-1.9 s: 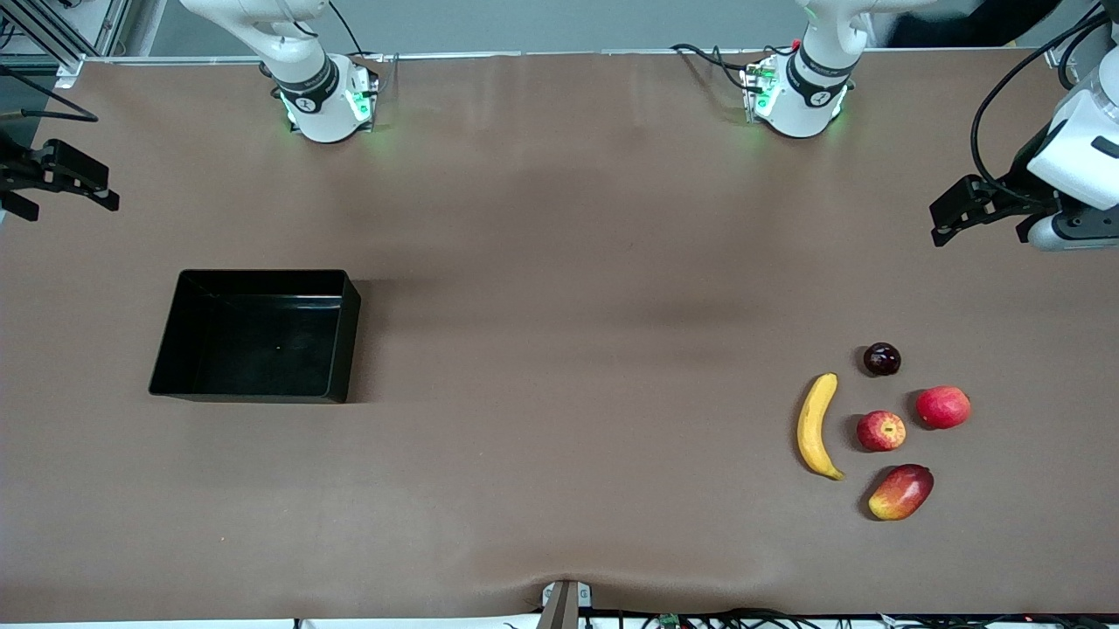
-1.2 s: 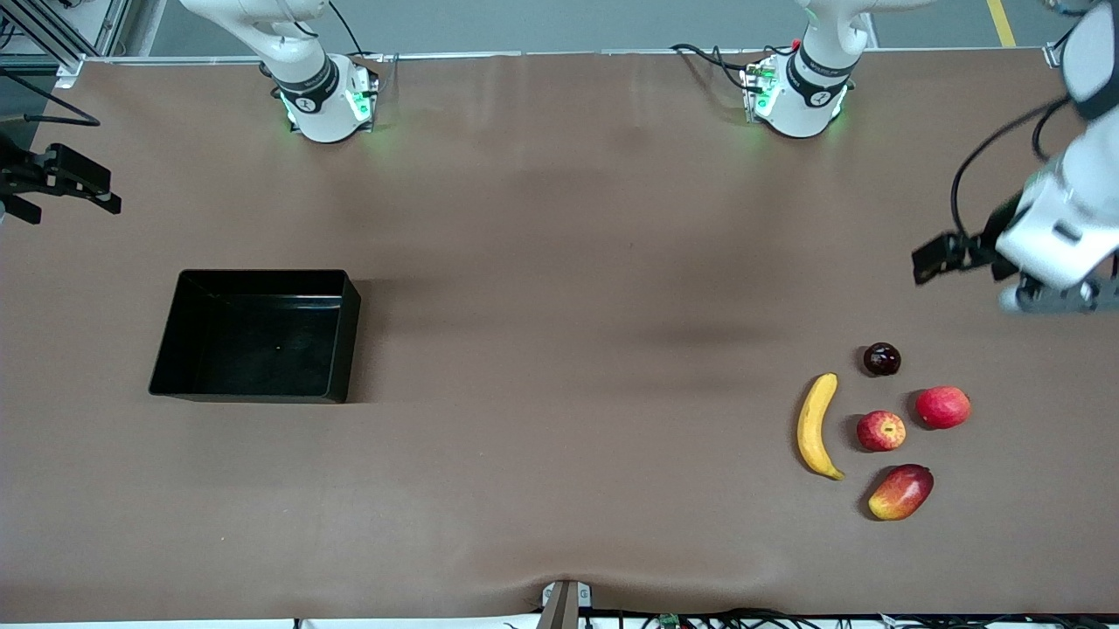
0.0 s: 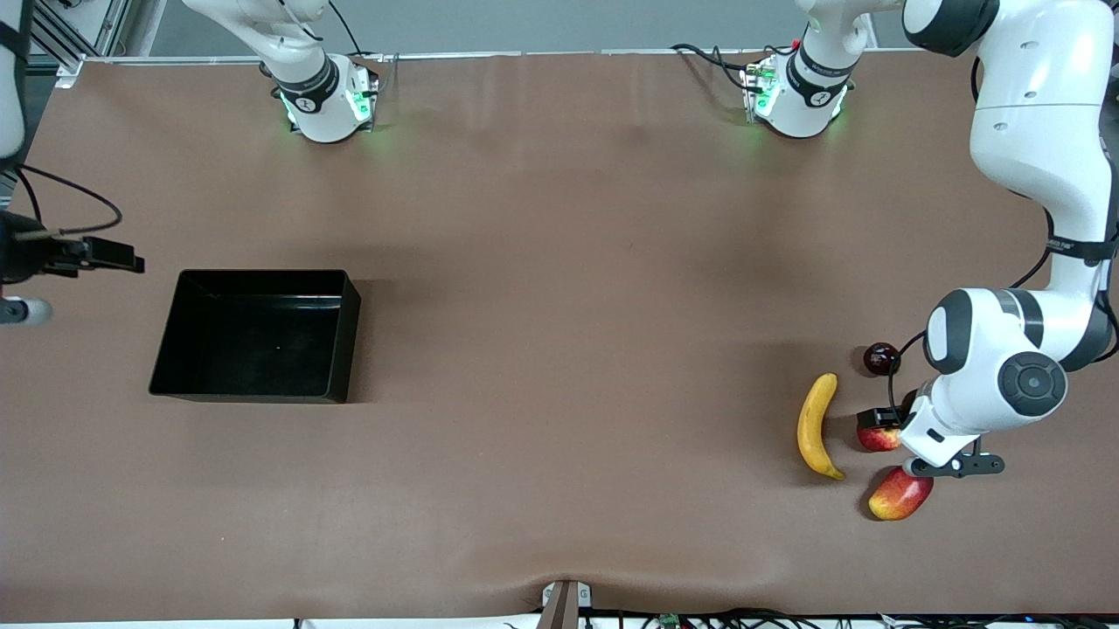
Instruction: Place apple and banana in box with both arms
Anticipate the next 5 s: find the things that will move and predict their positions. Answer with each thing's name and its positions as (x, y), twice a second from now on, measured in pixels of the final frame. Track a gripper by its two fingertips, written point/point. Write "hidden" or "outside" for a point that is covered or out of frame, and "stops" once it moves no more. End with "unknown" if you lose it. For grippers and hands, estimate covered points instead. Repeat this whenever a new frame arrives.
black box: (255, 335) (255, 335) (255, 335) (255, 335) (276, 329) (298, 322) (319, 315) (427, 326) (518, 337) (575, 350) (601, 356)
red-yellow apple: (881, 432) (881, 432) (881, 432) (883, 435) (890, 412) (898, 388) (906, 364) (888, 353) (845, 343) (776, 331) hidden
robot's left gripper: (867, 425)/(919, 421) (864, 429)/(914, 425) (862, 429)/(910, 425) (869, 434)/(904, 432) (886, 430)/(924, 428) (898, 394)/(939, 392) (889, 358)/(933, 357) (875, 343)/(917, 342) (836, 336)/(877, 333) (768, 321)/(807, 314) (681, 329)/(716, 319)
robot's right gripper: (78, 270)/(140, 266) (117, 307)/(174, 303) (119, 328)/(171, 325) (149, 324)/(187, 321) (173, 321)/(177, 320) (184, 311)/(187, 310) (225, 312)/(227, 312) (337, 318)/(340, 318) (435, 326)/(438, 325) (515, 328)/(518, 329) (511, 335)/(532, 337)

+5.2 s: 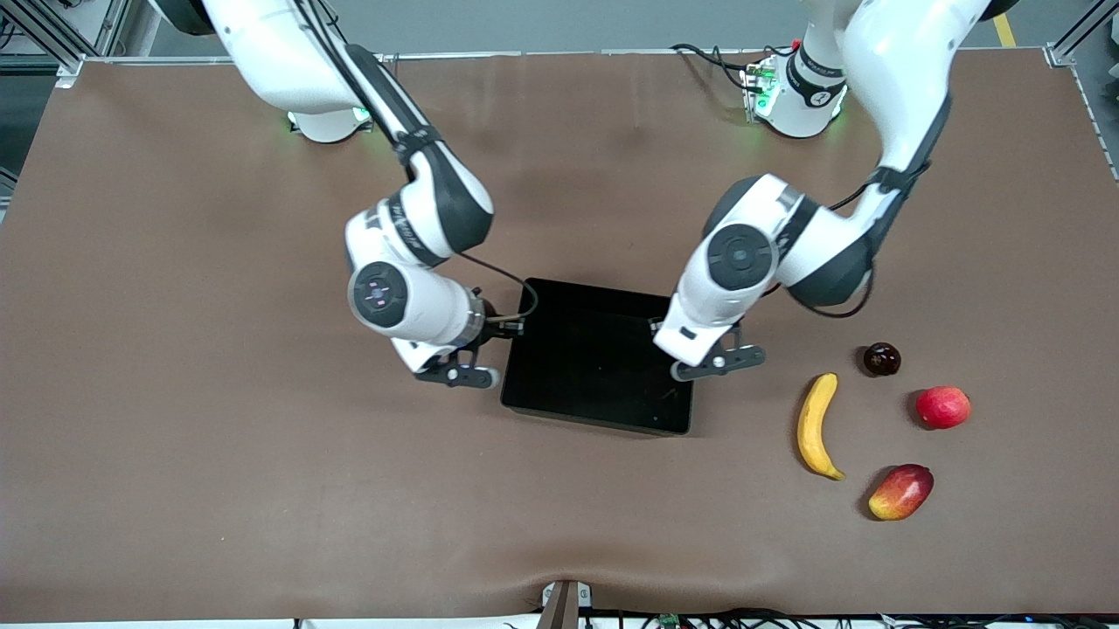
yellow banana: (815, 426) (815, 426) (815, 426) (815, 426) (815, 426) (815, 426) (803, 416) (791, 405) (778, 394) (672, 360) (596, 344)
robot's left gripper: (665, 337)/(700, 330) (618, 334)/(652, 332) (612, 331)/(644, 331) (615, 347)/(664, 345) (758, 384)/(818, 375) (828, 417)/(882, 414) (796, 433)/(843, 434) (799, 436)/(817, 437) (766, 397)/(786, 402) (631, 333)/(651, 340) (571, 347)/(590, 351)
robot's right gripper: (486, 330)/(526, 334) (376, 340)/(429, 346) (244, 313)/(303, 325) (131, 258)/(195, 266) (62, 223)/(129, 223) (54, 225)/(125, 223) (45, 223)/(119, 219) (38, 229)/(113, 226) stops

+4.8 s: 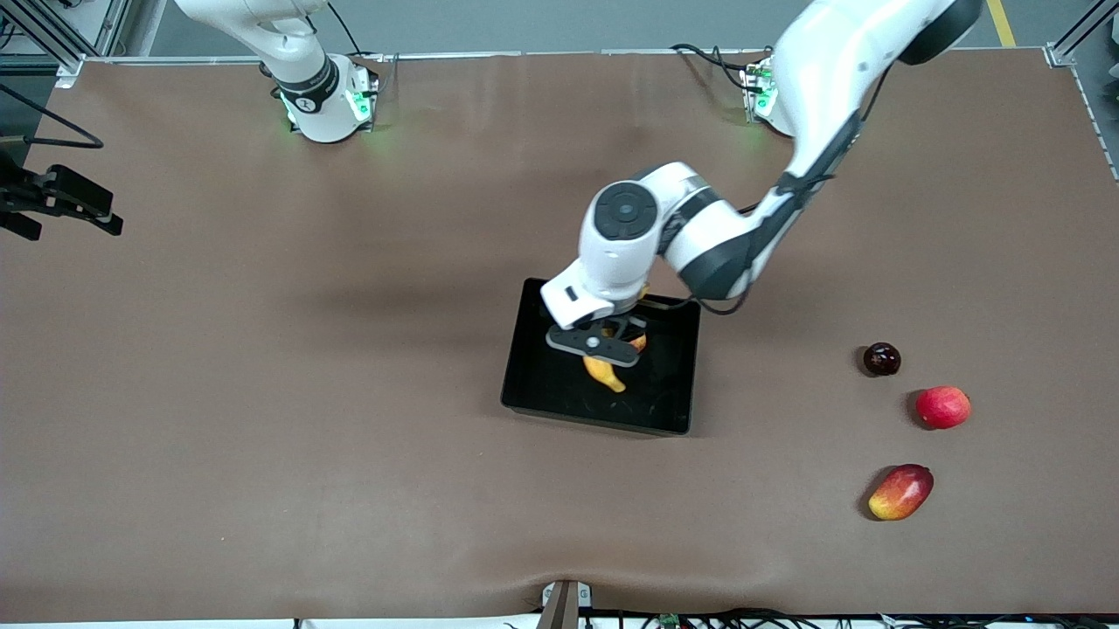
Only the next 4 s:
yellow banana: (605, 339) (581, 353) stops
robot's left gripper: (585, 336)/(605, 341) (561, 357)/(580, 359) (560, 358)/(577, 360) (555, 367)/(591, 369) (637, 373)/(697, 365) (822, 330)/(893, 310) (957, 268)/(1034, 253) (966, 228)/(1045, 218) (955, 221)/(1029, 213)

